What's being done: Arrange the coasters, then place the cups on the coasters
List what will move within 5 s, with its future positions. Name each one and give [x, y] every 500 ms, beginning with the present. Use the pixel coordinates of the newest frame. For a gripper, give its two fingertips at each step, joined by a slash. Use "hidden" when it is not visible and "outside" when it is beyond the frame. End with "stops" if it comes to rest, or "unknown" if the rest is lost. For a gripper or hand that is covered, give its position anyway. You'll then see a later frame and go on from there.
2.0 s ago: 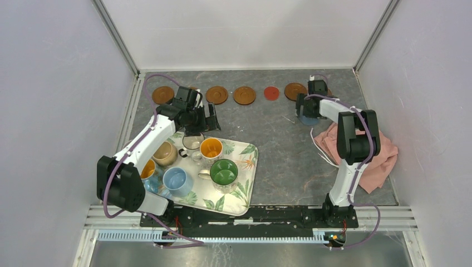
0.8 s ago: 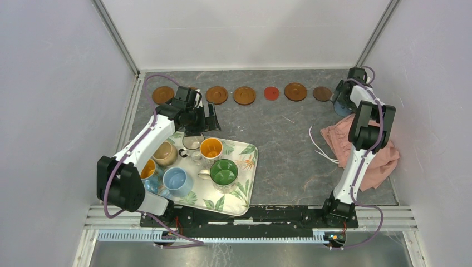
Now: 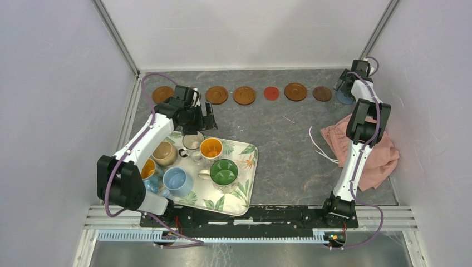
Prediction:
grey-green mug: hidden hidden hidden [174, 118] [174, 118] [174, 118] [177, 116] [187, 116] [189, 116] [185, 116] [181, 113]
robot's left gripper: [198, 133]/[217, 129] [197, 132]/[215, 128] [197, 131]/[216, 127] [197, 126]/[215, 122] [179, 118]/[199, 112] [156, 120]/[173, 109] [162, 121]/[178, 111] [180, 122]/[198, 115] [183, 126]/[191, 123] [185, 123]/[188, 122] [180, 122]/[183, 120]
robot's right gripper: [339, 90]/[355, 99] [340, 87]/[355, 96] [341, 84]/[356, 93] [333, 75]/[350, 85] [287, 120]/[307, 123] [282, 140]/[301, 138] [279, 141]/[298, 137] stops

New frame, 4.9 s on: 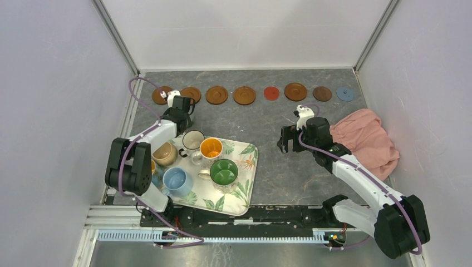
grey-green mug: [183, 117] [173, 99] [166, 87] [163, 86] [160, 87] stops
robot's left gripper: [181, 123]/[185, 122] [171, 104]/[174, 102] [168, 94]/[171, 92] [163, 98]/[166, 96] [162, 97]/[165, 96] [163, 98]/[166, 97] [160, 100]/[169, 96] [158, 97]/[175, 89] [173, 114]/[193, 108] [178, 137]/[198, 131] [187, 148]/[207, 144]

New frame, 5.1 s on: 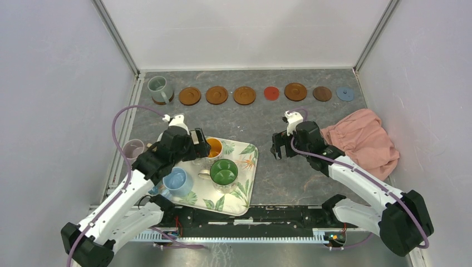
floral mug with green inside: [223, 175] [223, 175] [224, 175] [226, 174] [227, 176] [232, 180] [236, 182] stops
robot's left gripper: [190, 150]/[210, 147] [206, 170]/[227, 171] [212, 175]/[233, 179] [208, 166]/[230, 170] [213, 167]/[233, 172] [220, 176]/[238, 184] [223, 183]/[240, 192] [224, 186]/[240, 198] stops

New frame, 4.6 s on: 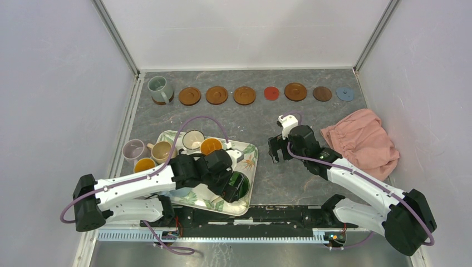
floral mug with green inside: [236, 185] [236, 185] [235, 186] [236, 185] [238, 176] [241, 165] [241, 161] [243, 157] [250, 140] [235, 104] [205, 84]
robot's left gripper: [221, 186]/[238, 199] [221, 185]/[237, 199] [217, 187]/[232, 202] [216, 191]/[229, 204] [221, 188]/[227, 192] [221, 178]/[231, 181] [228, 177]/[232, 178] [233, 173]/[236, 174] [245, 157]/[249, 158] [231, 115]/[235, 115] [204, 96]/[208, 96]
robot's right gripper: [269, 152]/[287, 143] [267, 156]/[284, 146] [267, 157]/[284, 146] [266, 157]/[284, 146] [267, 156]/[284, 146] [269, 154]/[286, 144] [269, 154]/[287, 144] [271, 152]/[290, 143] [273, 146]/[293, 138] [277, 139]/[298, 132] [277, 138]/[298, 132]

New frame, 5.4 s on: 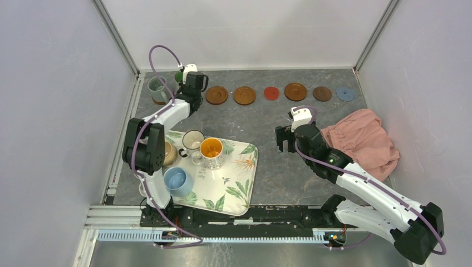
robot's left gripper: [189, 94]/[192, 94] [189, 90]/[192, 90] [187, 92]/[190, 92] [187, 95]/[190, 95] [187, 96]/[190, 96] [186, 97]/[190, 96] [178, 92]/[192, 90] [180, 101]/[200, 96] [188, 121]/[208, 118] [195, 146]/[215, 144] [195, 150]/[215, 148]

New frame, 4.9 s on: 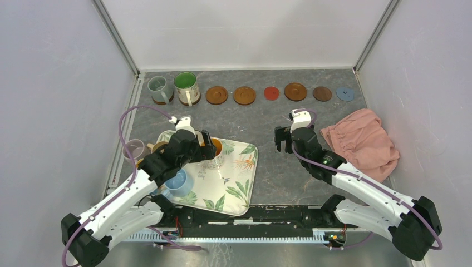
white mug with orange inside: [210, 151] [210, 151] [214, 152] [219, 152] [222, 153] [223, 153] [223, 152] [227, 146] [231, 127] [223, 97] [218, 85]
robot's left gripper: [195, 151]/[215, 148] [195, 149]/[215, 146] [199, 150]/[218, 148] [210, 156]/[230, 158] [214, 160]/[233, 164] [215, 167]/[227, 169] [219, 166]/[224, 167] [221, 163]/[226, 164] [232, 141]/[237, 142] [227, 106]/[231, 106] [216, 95]/[220, 95]

